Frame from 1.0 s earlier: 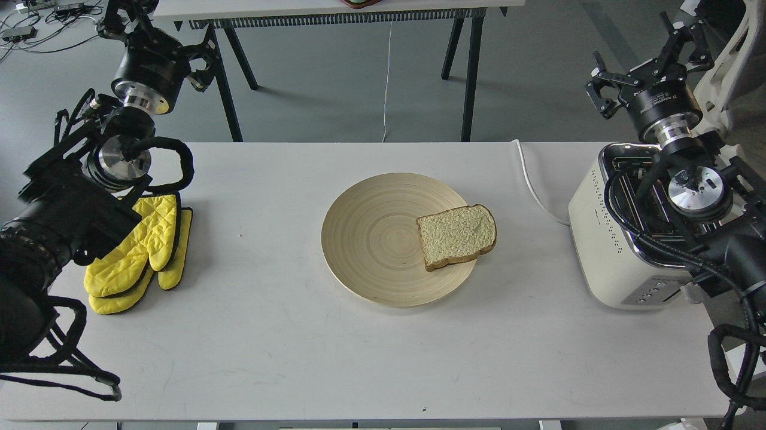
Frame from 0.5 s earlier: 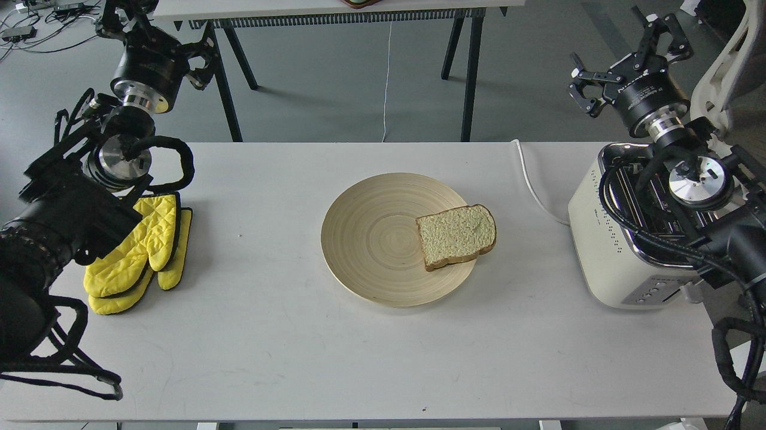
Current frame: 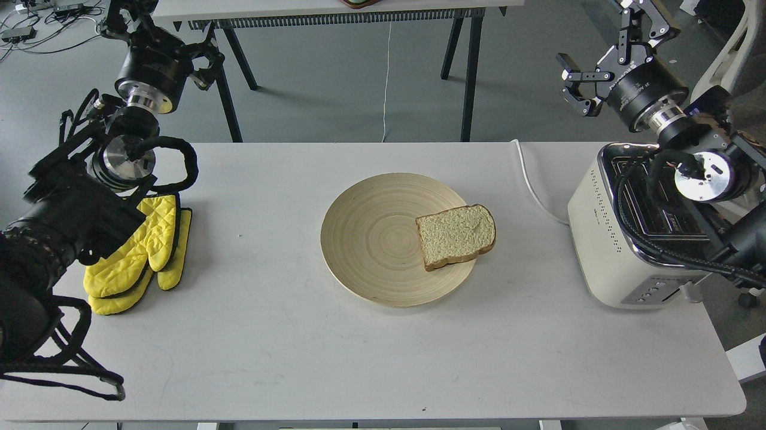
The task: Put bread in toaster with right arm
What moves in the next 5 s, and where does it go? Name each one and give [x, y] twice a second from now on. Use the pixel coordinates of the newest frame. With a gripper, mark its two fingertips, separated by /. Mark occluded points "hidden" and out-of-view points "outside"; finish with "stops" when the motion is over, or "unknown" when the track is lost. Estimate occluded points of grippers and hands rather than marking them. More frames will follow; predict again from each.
slice of bread: [456, 237] [456, 237] [456, 237] [456, 237] [456, 237] [463, 219] [549, 132] [679, 133] [676, 166] [669, 196] [647, 201]
robot's right gripper: [604, 5]/[562, 60] [521, 137]/[531, 171] [489, 201]/[507, 219] [478, 221]/[495, 236] [482, 227]/[488, 232] [487, 211]/[487, 212] [584, 101]/[585, 102] [721, 113]/[722, 113] [713, 150]/[715, 150] [675, 166]/[729, 170] [621, 71]/[645, 105]

